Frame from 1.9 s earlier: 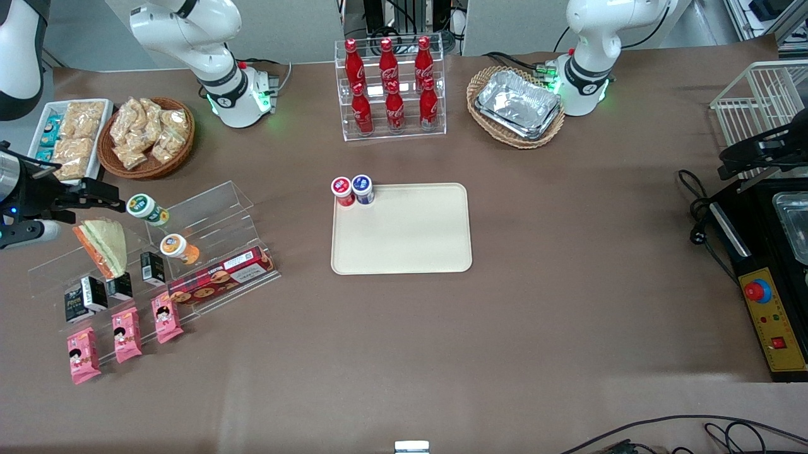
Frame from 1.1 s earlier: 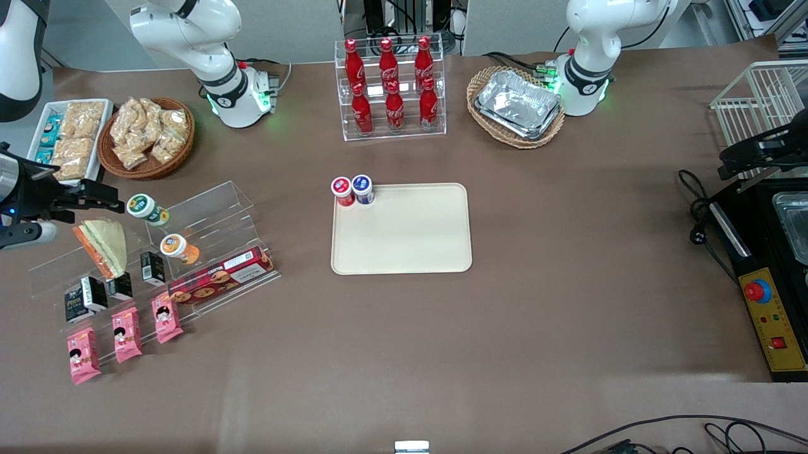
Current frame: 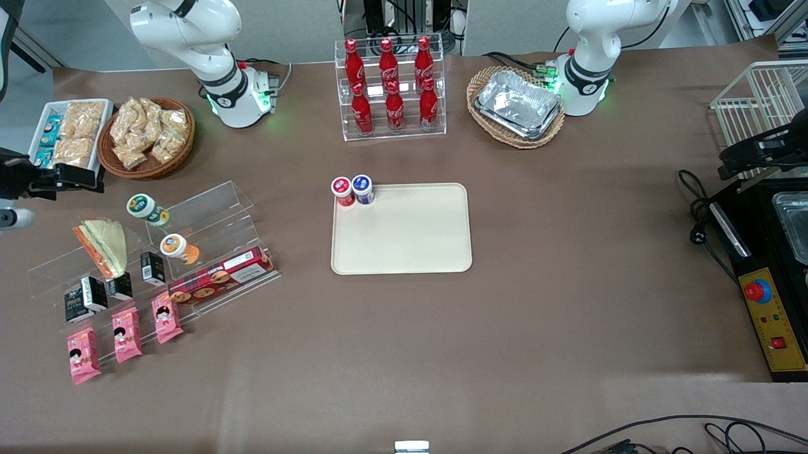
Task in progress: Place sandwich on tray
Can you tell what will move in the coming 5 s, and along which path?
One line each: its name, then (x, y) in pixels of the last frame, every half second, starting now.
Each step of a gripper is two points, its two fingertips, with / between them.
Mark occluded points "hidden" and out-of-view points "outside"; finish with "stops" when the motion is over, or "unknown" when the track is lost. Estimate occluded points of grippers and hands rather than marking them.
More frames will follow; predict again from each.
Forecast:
wrapped triangular sandwich: (104, 246) (104, 246) (104, 246) (104, 246) (104, 246) (104, 246) (105, 247) (105, 248) (81, 246) (119, 238) (196, 230)
black two-finger gripper: (104, 189)/(102, 180) (95, 195)/(91, 186) (98, 207)/(94, 197) (102, 214)/(99, 203) (110, 220)/(106, 208) (114, 224)/(112, 213) (117, 226)/(116, 214) (108, 232)/(108, 219) (79, 227)/(81, 215) (107, 216)/(112, 205) (176, 214)/(183, 202)

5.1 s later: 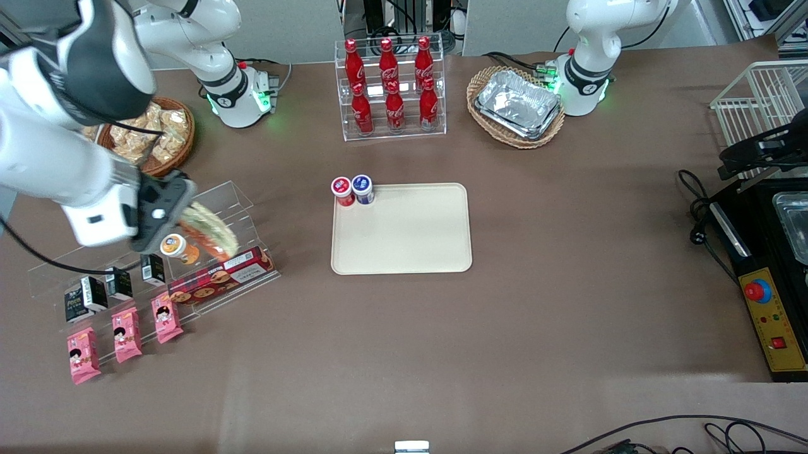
wrapped triangular sandwich: (206, 230) (291, 234) (345, 245) (383, 248) (394, 248) (403, 250) stops
black two-finger gripper: (184, 214)/(192, 202) (276, 224)/(282, 212) (336, 239)/(343, 228) (374, 249)/(388, 241) (381, 251)/(408, 243) (388, 254)/(421, 244) (389, 259)/(422, 248) (371, 256)/(385, 240) (309, 250)/(312, 235) (225, 242)/(222, 227) (152, 228)/(146, 213)

